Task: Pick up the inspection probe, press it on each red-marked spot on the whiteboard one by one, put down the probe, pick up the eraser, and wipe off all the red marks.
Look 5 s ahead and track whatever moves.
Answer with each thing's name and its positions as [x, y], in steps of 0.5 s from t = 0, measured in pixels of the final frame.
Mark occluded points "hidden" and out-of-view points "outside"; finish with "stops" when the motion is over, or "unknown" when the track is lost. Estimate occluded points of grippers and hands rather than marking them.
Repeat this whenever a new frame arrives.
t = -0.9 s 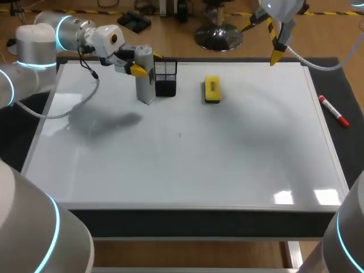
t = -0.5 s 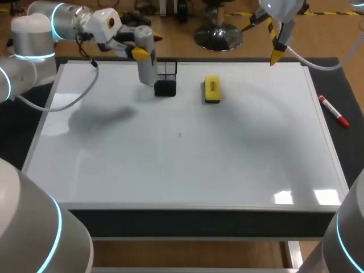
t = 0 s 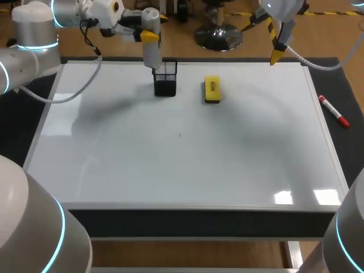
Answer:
gray inspection probe: [152, 38] [163, 35] [162, 34] [163, 37] [163, 40] [163, 39] [164, 41] [164, 46] [164, 52] [164, 57] [165, 61]
robot's left gripper: [159, 26] [169, 22] [169, 20] [168, 22] [168, 25] [168, 24] [170, 26] [170, 29] [170, 34] [170, 42] [171, 46]

